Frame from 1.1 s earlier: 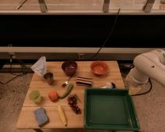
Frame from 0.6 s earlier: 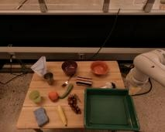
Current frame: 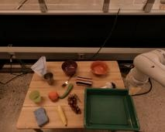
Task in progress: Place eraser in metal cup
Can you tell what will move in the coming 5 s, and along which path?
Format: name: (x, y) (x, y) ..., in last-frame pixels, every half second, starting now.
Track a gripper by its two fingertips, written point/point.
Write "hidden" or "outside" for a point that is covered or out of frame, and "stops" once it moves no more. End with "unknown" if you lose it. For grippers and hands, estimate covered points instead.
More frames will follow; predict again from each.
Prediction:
robot's right gripper: (130, 96)/(126, 80) (130, 96)/(126, 80) (130, 96)/(126, 80) (127, 94)/(122, 79) (109, 86)/(105, 73) (97, 84)/(94, 72) (91, 84)/(88, 72) (86, 86)/(83, 75) (85, 87)/(82, 76) (85, 87)/(83, 76) (86, 84)/(85, 81)

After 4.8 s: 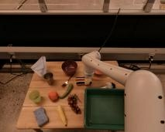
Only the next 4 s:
striped eraser: (84, 81) (85, 81) (82, 77) (81, 76) (77, 75) (62, 73) (52, 72) (51, 73) (50, 73)
robot's right gripper: (85, 85)/(84, 79) (85, 82)/(85, 81) (83, 77)/(83, 76) (83, 77)/(82, 76) (79, 76)/(79, 75) (64, 73)/(63, 73) (49, 72)/(49, 71) (47, 77)/(42, 71) (54, 78)/(46, 68)

